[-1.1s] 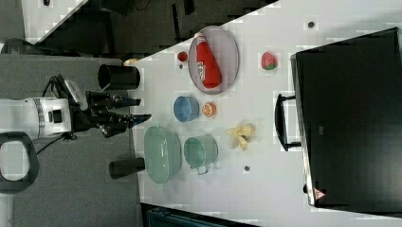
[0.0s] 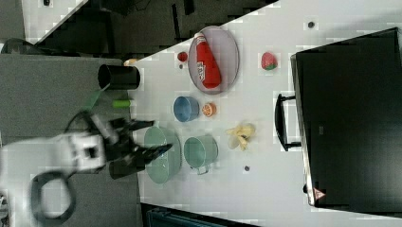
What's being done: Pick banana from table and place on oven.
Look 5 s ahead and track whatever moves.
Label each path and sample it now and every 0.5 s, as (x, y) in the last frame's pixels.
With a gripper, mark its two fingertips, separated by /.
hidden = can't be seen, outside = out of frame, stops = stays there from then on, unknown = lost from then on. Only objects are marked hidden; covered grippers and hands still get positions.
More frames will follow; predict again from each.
plush peeled banana: (241, 135) (241, 135) (241, 135) (241, 135) (222, 133) (183, 128) (143, 123) (190, 130) (294, 145) (330, 136) (332, 116)
black robot gripper: (172, 145)/(155, 123) (199, 144)/(182, 124) (227, 143)/(210, 124) (242, 141)/(230, 127) (224, 137)/(216, 129) (185, 133)/(178, 125) (146, 128)/(140, 121) (190, 135)/(184, 127) (289, 149)/(283, 141) (315, 149)/(303, 130) (308, 144)/(287, 107)

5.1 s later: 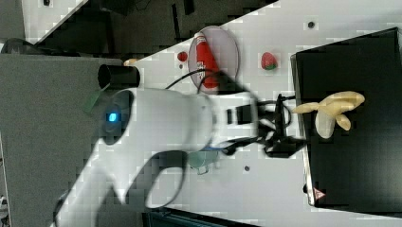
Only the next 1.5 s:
black robot gripper: (307, 143)/(283, 102) (253, 150)/(232, 111) (200, 157)/(182, 121) (147, 164)/(132, 131)

